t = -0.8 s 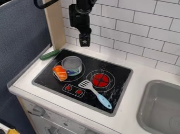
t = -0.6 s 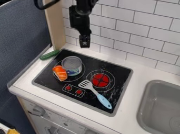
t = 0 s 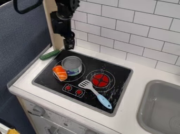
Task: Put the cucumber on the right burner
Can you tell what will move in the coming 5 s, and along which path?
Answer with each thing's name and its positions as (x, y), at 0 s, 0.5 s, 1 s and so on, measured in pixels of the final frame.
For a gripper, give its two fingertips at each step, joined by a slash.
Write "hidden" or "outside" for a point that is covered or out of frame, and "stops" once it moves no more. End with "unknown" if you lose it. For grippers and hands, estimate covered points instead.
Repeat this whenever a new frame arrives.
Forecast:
green cucumber: (49, 55) (49, 55) (49, 55) (50, 56) (50, 57) (50, 57) (50, 53) (65, 44) (84, 47) (98, 61) (101, 68)
black robot gripper: (70, 49)/(68, 45) (59, 50)/(56, 46) (53, 54)/(49, 51) (51, 58)/(47, 53) (53, 61)/(48, 55) (53, 62)/(49, 57) (53, 57)/(50, 53) (66, 49)/(64, 45) (85, 52)/(83, 47) (99, 67)/(97, 62) (101, 73)/(100, 68)

